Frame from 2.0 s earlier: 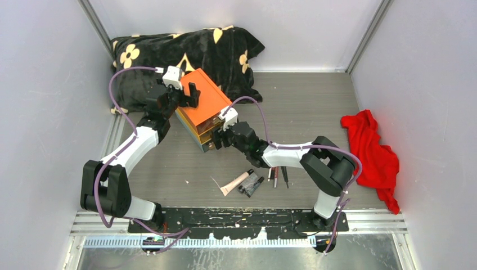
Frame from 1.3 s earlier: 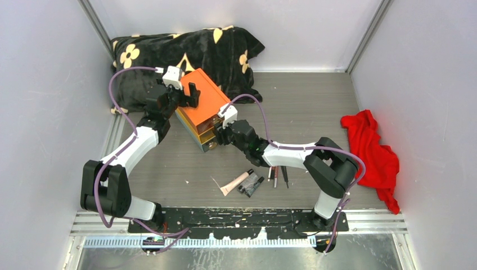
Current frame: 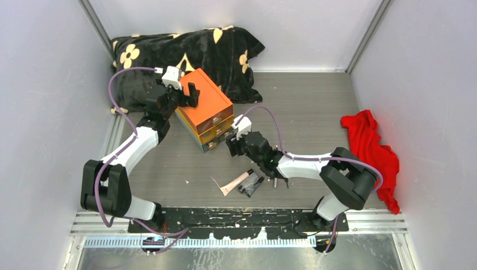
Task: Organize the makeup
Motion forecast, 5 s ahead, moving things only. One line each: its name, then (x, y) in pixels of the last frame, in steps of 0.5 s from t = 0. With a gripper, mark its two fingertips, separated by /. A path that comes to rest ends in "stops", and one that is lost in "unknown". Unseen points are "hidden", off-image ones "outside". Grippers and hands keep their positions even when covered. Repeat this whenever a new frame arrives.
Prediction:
clear plastic drawer: (211, 124) (211, 124) (211, 124) (213, 126) (218, 132) (225, 139) (228, 142) stops
robot's right gripper: (226, 142)/(237, 135) (216, 137)/(229, 127) (213, 136)/(224, 128) (215, 136)/(222, 130) (223, 143)/(230, 138) (231, 151)/(238, 145) (235, 155)/(244, 148) (236, 156)/(250, 145) (248, 155)/(265, 144) (263, 149)/(285, 142) (286, 148)/(302, 150)

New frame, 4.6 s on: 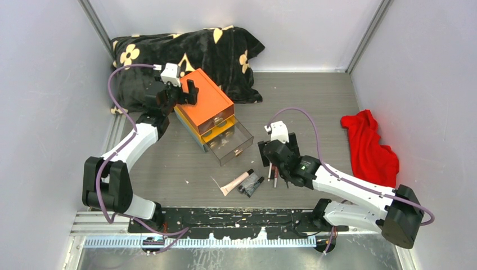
thin black makeup brush: (284, 169) (284, 169) (284, 169) (284, 167) (285, 165) (285, 163) (287, 158) (266, 133) (240, 135) (233, 138) (228, 140)
robot's right gripper: (268, 152)/(287, 147) (283, 152)/(298, 153) (284, 158)/(294, 159) (284, 161)/(291, 162) (284, 161)/(291, 162) (286, 159)/(286, 159) (288, 154)/(288, 154) (265, 127)/(266, 127) (235, 130)/(235, 130) (229, 133)/(230, 132) (225, 135)/(226, 135)

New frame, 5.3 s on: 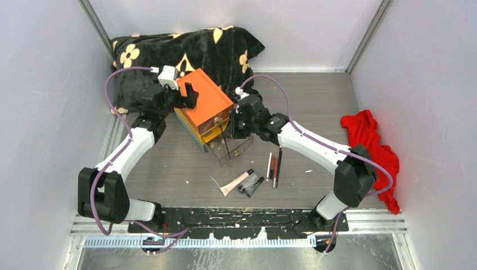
robot's right gripper: (223, 136)/(223, 136) (226, 144)/(226, 144) (221, 130)/(223, 130) (248, 127)/(254, 127) (280, 160)/(287, 160) (280, 157)/(285, 158) (281, 155)/(285, 155) stops

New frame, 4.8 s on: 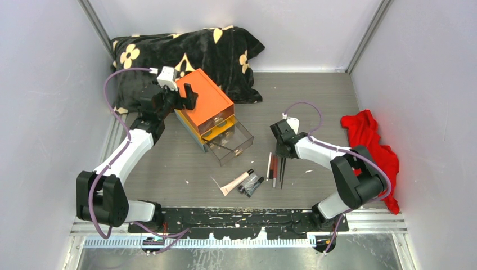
black makeup pencil with tan tip: (281, 164) (280, 150) (278, 136) (255, 127) (248, 127) (245, 129) stops
slim black eyeliner pencil: (284, 170) (284, 170) (284, 170) (284, 170) (284, 170) (284, 170) (284, 170) (284, 170) (284, 170) (282, 170) (283, 151)
robot's right gripper: (281, 153)/(284, 153) (283, 152)/(283, 152) (282, 123)/(282, 123) (254, 111)/(254, 111) (245, 119)/(246, 119) (268, 117)/(283, 115) (276, 131)/(286, 131) (285, 162)/(293, 163) (282, 161)/(289, 162) (285, 158)/(286, 158) (292, 156)/(292, 156)

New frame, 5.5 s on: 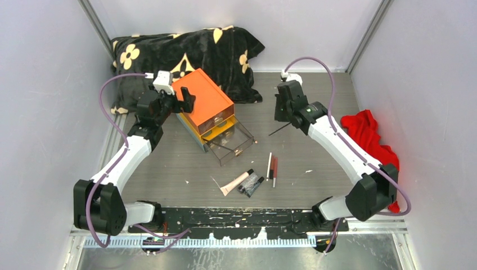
slim black eyeliner pencil: (284, 127) (280, 115) (276, 104) (276, 102) (276, 101) (275, 107) (273, 123) (265, 136) (260, 142) stops
robot's right gripper: (277, 114)/(277, 114) (272, 118)/(283, 118) (278, 105)/(291, 104) (277, 87)/(289, 86) (274, 96)/(284, 96) (276, 100)/(287, 100) (282, 120)/(292, 119) (275, 119)/(283, 117) (268, 141)/(277, 137) (265, 144)/(274, 140) (266, 148)/(272, 145)

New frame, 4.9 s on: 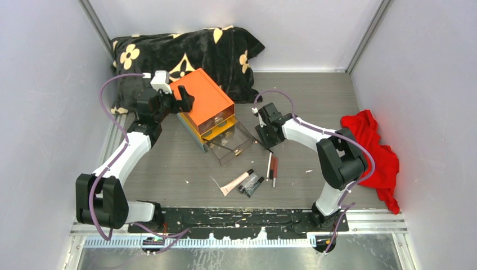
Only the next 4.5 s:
slim black eyeliner pencil: (260, 142) (260, 142) (262, 139) (264, 132) (265, 114) (258, 115) (261, 110) stops
robot's right gripper: (266, 148)/(272, 145) (265, 148)/(270, 145) (266, 145)/(266, 145) (269, 143)/(269, 143) (268, 125)/(268, 125) (259, 127)/(260, 127) (264, 119)/(274, 115) (270, 104)/(277, 100) (265, 109)/(271, 104) (263, 113)/(268, 109)

